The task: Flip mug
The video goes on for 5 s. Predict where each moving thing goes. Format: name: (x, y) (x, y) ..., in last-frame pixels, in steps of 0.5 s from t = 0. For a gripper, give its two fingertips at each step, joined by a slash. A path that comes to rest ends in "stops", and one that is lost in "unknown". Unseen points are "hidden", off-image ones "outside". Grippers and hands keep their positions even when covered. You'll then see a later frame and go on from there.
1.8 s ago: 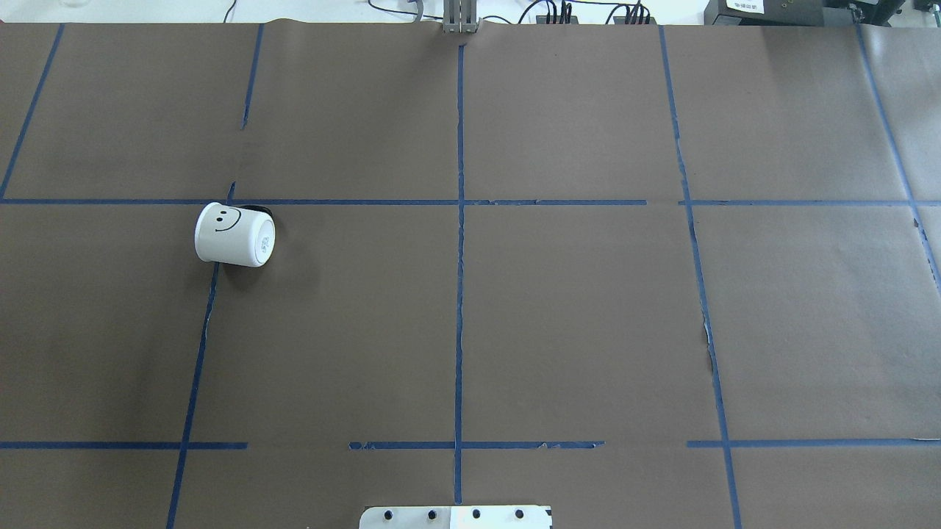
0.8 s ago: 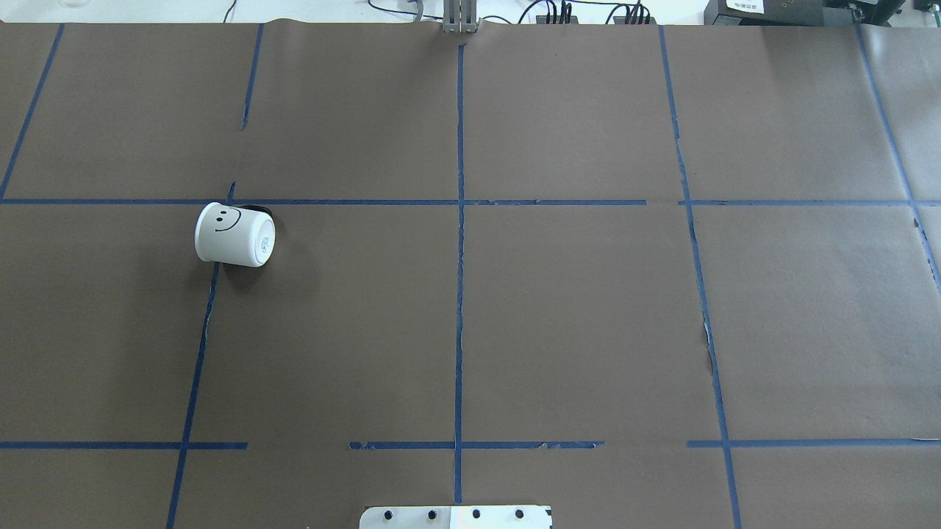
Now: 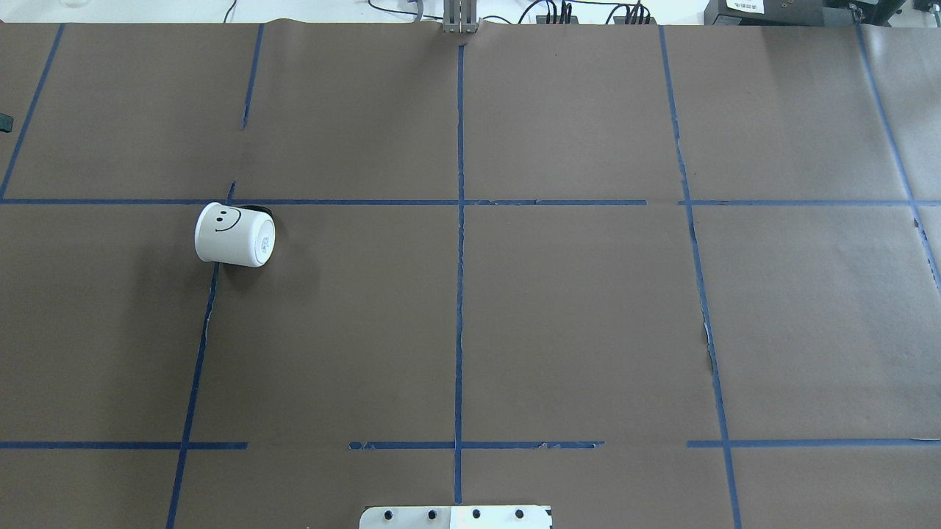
robot's left gripper: outside/(7, 125) outside/(22, 151) outside/(22, 176) (2, 185)/(27, 182) (33, 198)/(56, 190) (86, 216)/(107, 208) (137, 226)/(156, 218) (181, 210)/(200, 195) (209, 208)/(229, 191) (213, 218)/(234, 201) (222, 229)/(243, 213)

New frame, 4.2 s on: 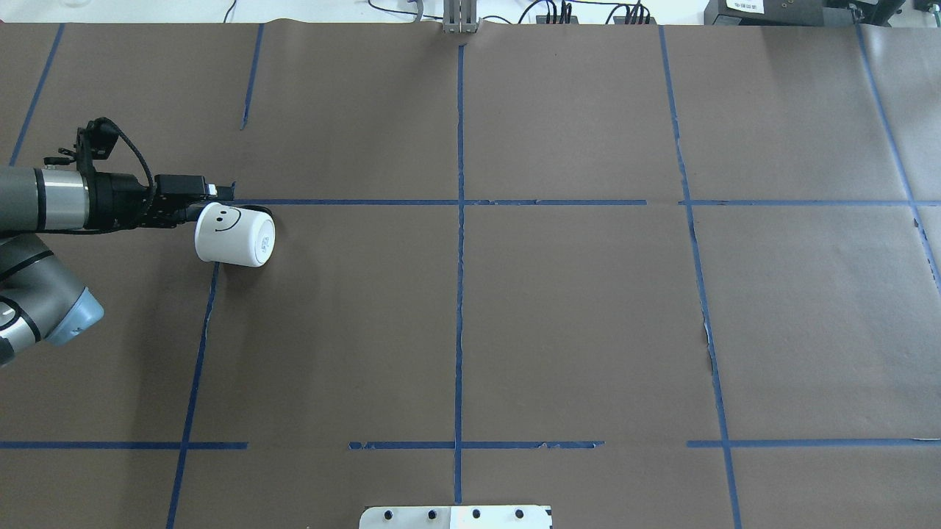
white smiley mug: (235, 235) (237, 237) (238, 238) (241, 240) (246, 240) (252, 240) (275, 231) (317, 202) (362, 188) (393, 213) (425, 238)
robot's left gripper: (212, 213)/(233, 196) (217, 225)/(238, 208) (227, 230)/(246, 216) (241, 230)/(249, 224) (253, 225)/(255, 223) (258, 227)/(259, 226) (284, 220)/(285, 219) (333, 185)/(336, 184) (393, 166)/(397, 166) (431, 205)/(434, 205) (462, 233)/(466, 233)

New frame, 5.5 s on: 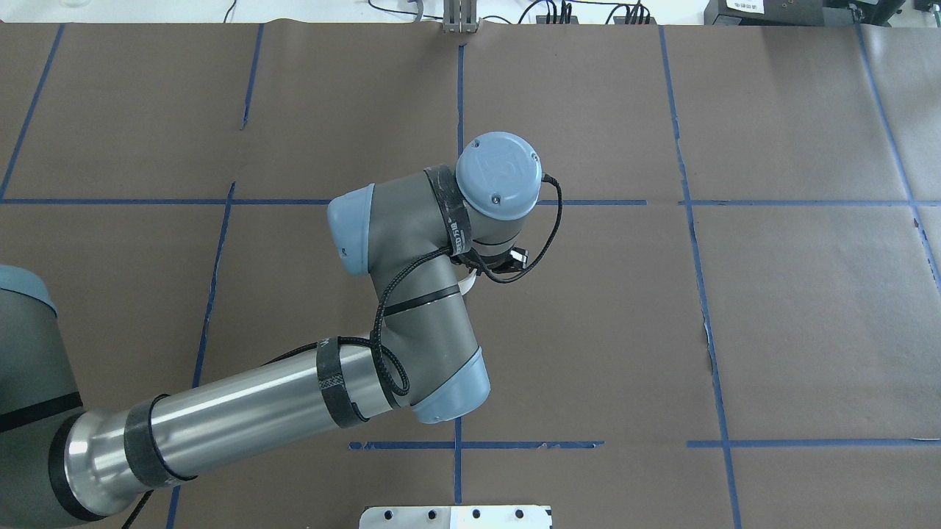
robot's left gripper: (473, 267)/(476, 268) (478, 277)/(481, 278) (469, 276)/(495, 283) (443, 227)/(503, 242) (351, 170)/(414, 188) (161, 100)/(214, 128) outside/(13, 141) outside outside stops

